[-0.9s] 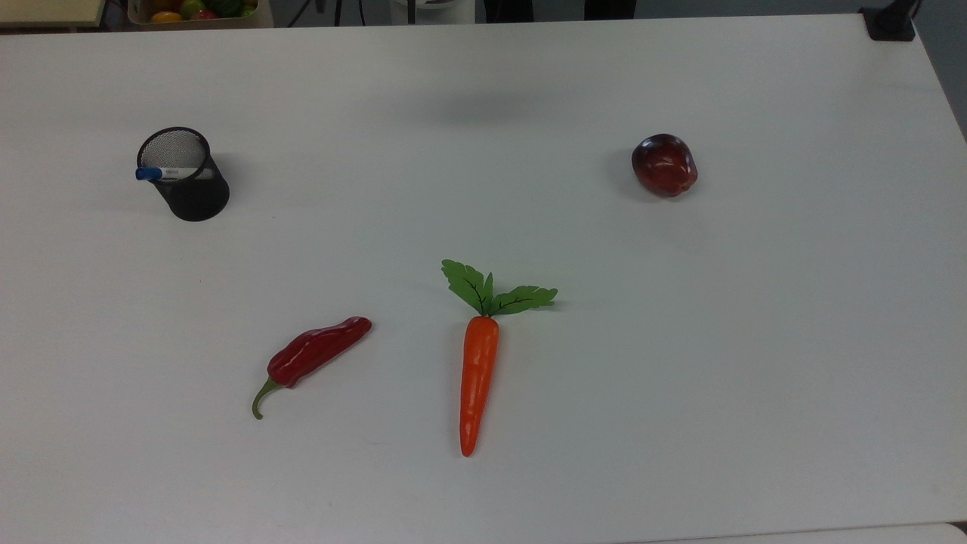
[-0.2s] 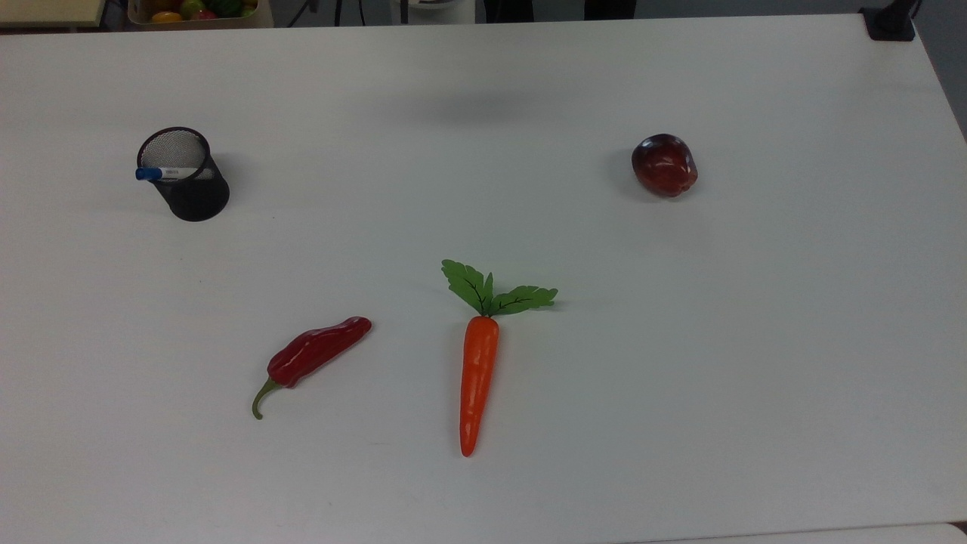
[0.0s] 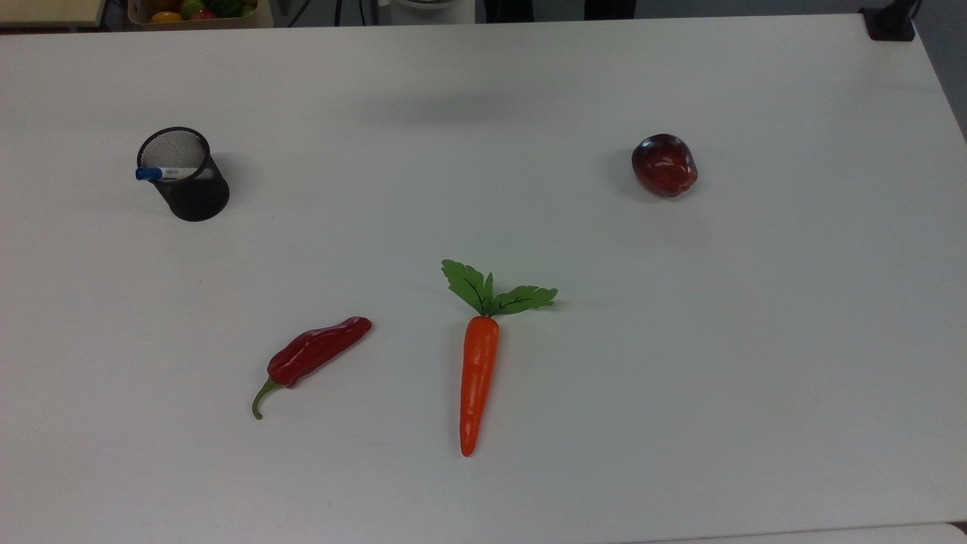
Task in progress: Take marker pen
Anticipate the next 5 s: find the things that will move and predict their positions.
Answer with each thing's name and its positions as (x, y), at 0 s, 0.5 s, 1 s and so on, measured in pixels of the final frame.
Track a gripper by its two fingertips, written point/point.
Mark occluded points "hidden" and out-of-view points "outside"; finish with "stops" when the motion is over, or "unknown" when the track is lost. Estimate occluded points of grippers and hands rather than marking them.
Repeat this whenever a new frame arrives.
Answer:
white marker pen with blue cap: (171, 174) (171, 174) (171, 174) (171, 174) (172, 174) (164, 167) (133, 131) (240, 111) (368, 108) (436, 127) (439, 162)
gripper: (288, 11)/(369, 19) (188, 59)/(265, 72) (122, 127)/(190, 144) (132, 172)/(172, 182) (140, 179)/(163, 185) (137, 176)/(151, 180) (93, 123)/(108, 128) (197, 106)/(212, 108) (378, 116)/(392, 115) (441, 143)/(453, 143) (433, 169)/(457, 168)

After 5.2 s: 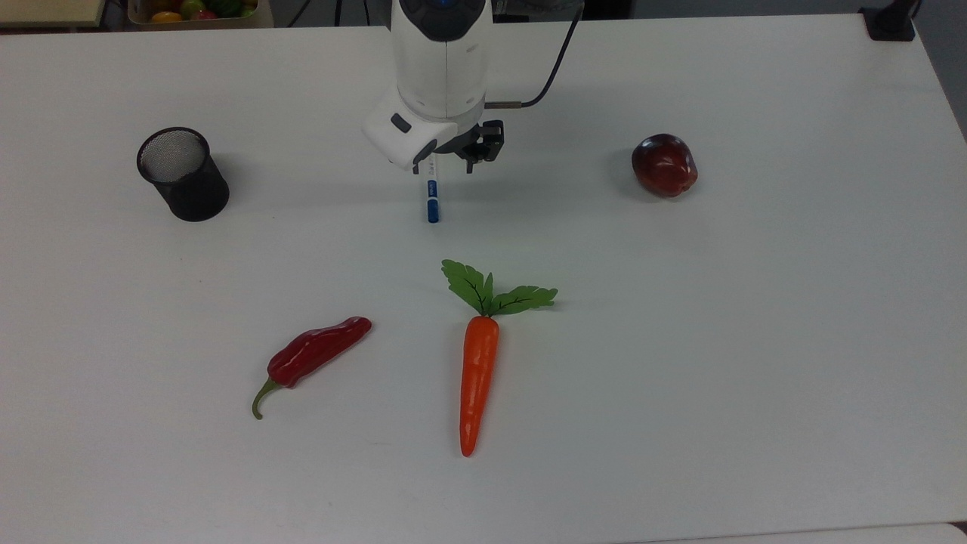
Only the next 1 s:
gripper: (419, 168)/(468, 167) (394, 119)/(469, 119) (344, 33)/(426, 38)

